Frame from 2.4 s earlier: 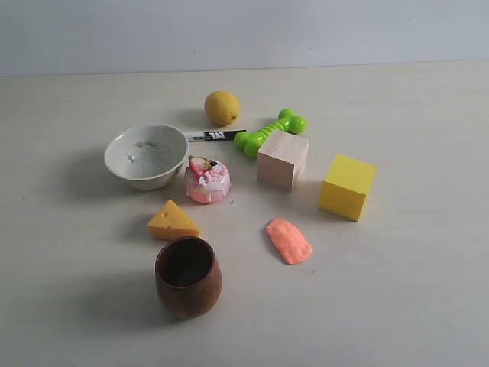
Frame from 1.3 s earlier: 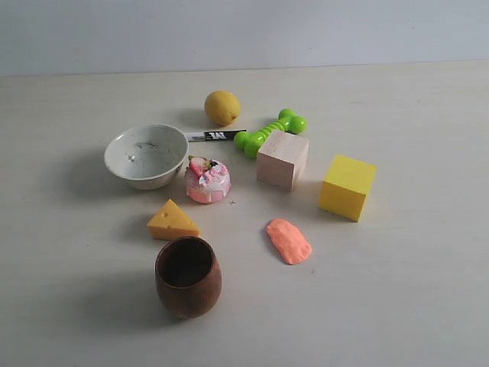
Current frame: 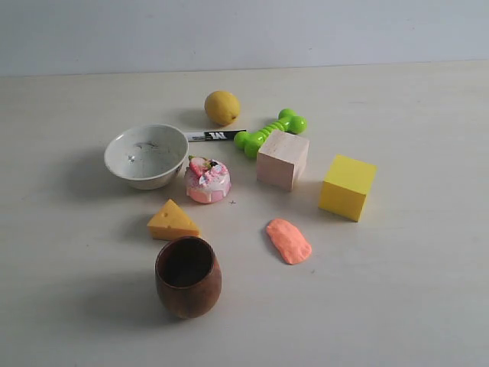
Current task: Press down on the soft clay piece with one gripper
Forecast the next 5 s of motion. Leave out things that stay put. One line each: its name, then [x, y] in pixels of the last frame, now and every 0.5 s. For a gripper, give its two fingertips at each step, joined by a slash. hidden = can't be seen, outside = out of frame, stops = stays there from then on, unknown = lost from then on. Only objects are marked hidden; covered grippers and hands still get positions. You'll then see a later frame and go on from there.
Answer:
robot's right gripper: outside outside [470, 2]/[471, 2] [340, 194]/[341, 194] [313, 211]/[313, 211] [312, 211]/[313, 211] [293, 199]/[294, 200] [292, 230]/[292, 230] [281, 226]/[281, 226] [283, 233]/[283, 233] [289, 234]/[289, 234]

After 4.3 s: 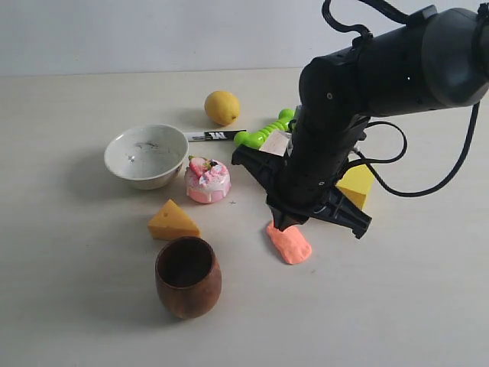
robot's right gripper: [280, 226]/[281, 226] [288, 235]/[288, 236] [287, 235]/[288, 235] [285, 243]/[286, 243] [284, 247]/[284, 248] [283, 251]/[284, 252] [283, 253]/[283, 253] [279, 245]/[283, 247] [269, 238]/[288, 248] [265, 234]/[287, 245] [266, 234]/[286, 243]

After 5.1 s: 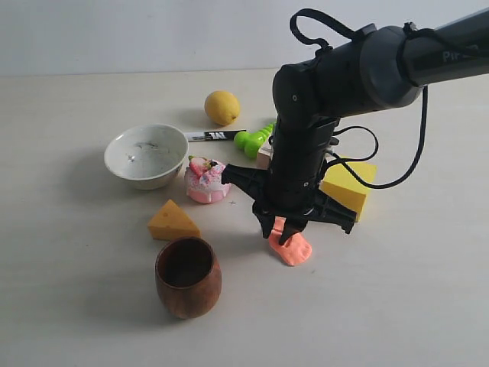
robot's right gripper: [267, 235]/[284, 243] [276, 233]/[276, 233] [272, 187]/[272, 187] [319, 52]/[319, 52] outside outside outside outside outside stops

